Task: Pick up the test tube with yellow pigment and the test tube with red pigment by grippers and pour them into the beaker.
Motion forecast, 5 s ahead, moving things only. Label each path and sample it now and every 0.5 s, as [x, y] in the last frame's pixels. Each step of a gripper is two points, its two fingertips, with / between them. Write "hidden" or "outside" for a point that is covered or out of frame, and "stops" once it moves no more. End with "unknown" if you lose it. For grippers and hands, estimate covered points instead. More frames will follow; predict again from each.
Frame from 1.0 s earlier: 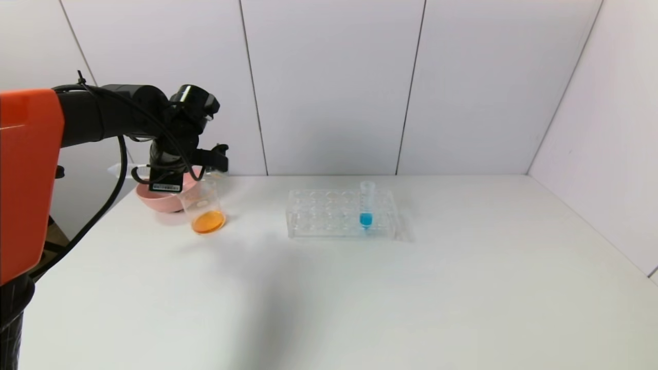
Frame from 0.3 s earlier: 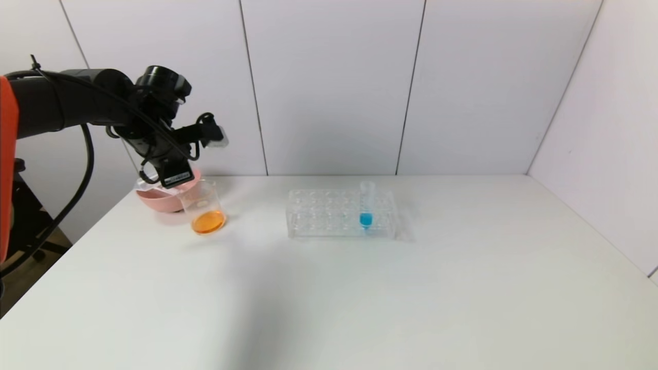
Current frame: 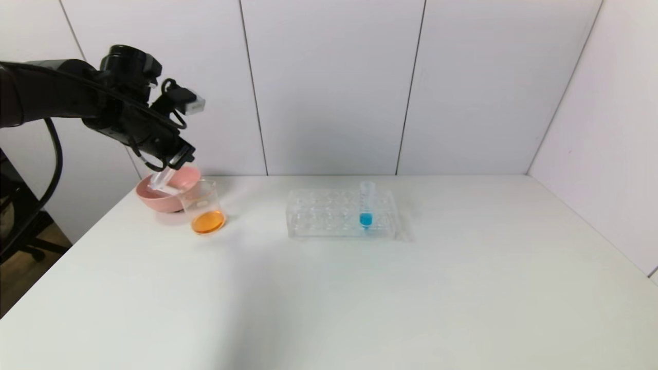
clear empty test tube: [173, 163] [166, 150] hidden hidden hidden [165, 170] [169, 187] stops
robot's left gripper: [179, 149]/[187, 155] [163, 134]/[174, 136] [124, 113]/[138, 112] [129, 118]/[141, 117] [151, 134]/[161, 133] [154, 143]/[169, 141] [141, 142]/[182, 137] [176, 118]/[216, 117] [160, 113]/[207, 119] [9, 77]/[93, 91] outside

